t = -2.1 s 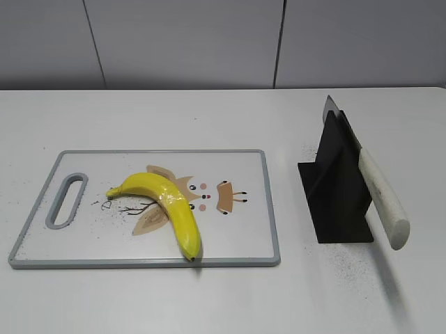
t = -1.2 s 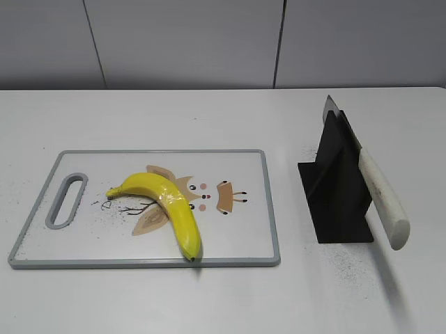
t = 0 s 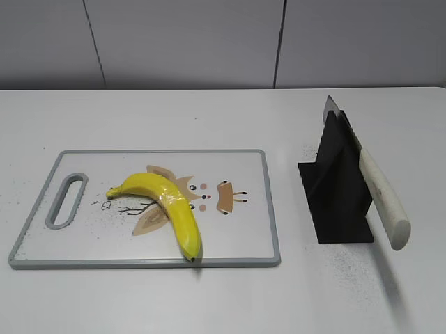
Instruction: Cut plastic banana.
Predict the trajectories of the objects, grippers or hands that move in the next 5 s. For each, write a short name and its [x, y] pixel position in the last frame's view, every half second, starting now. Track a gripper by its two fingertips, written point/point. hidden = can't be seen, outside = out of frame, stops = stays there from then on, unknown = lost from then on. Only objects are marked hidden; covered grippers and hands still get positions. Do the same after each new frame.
knife with white handle: [362, 162] [364, 160] [365, 158] [367, 156] [372, 99] [363, 54] [291, 71] [217, 115] [202, 117] [194, 129] [196, 160]
robot's left gripper: outside outside outside outside outside outside outside [20, 78]/[20, 124] [100, 125]/[95, 161] [103, 138]/[103, 139] [124, 172]/[124, 172]
robot's right gripper: outside [402, 176]/outside [366, 216]/[407, 217] [370, 210]/[384, 211] [403, 136]/[418, 137] [400, 75]/[414, 73] [338, 90]/[343, 82] [274, 121]/[273, 112] [258, 122]/[256, 113] [246, 127]/[244, 118] [244, 155]/[242, 146]

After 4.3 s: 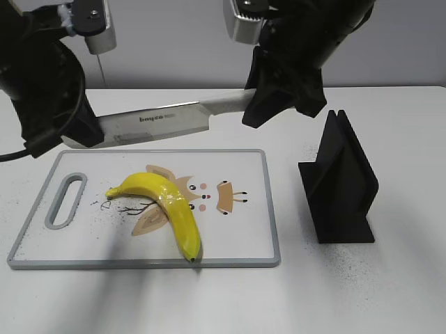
knife with white handle: [193, 118] [195, 149] [198, 180] [192, 146] [190, 117] [206, 103] [241, 80] [276, 63] [347, 91] [389, 130] [389, 140]
robot's left gripper: [104, 136]/[104, 139] [116, 153]/[116, 154] [139, 209]/[139, 210] [132, 185]/[132, 186] [117, 133]/[117, 133] [121, 111]/[122, 153] [72, 49]/[98, 86] outside/[16, 70] outside outside outside
robot's right gripper: [250, 121]/[248, 112] [244, 135]/[243, 126] [247, 191]/[246, 183] [245, 168]/[244, 159] [246, 128]/[245, 118] [248, 128]/[247, 119] [277, 108]/[281, 101] [280, 70]/[291, 68] [359, 101]/[374, 99] [416, 167]/[434, 168] [403, 158]/[420, 159]

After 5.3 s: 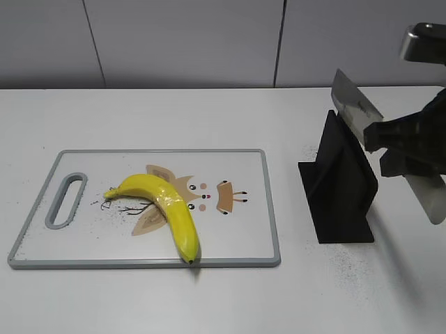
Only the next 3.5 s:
knife with white handle: [383, 141] [374, 163] [365, 167] stops
robot's right gripper: [394, 166]/[409, 167] [381, 190]/[396, 190] [362, 182]/[424, 181] outside outside stops

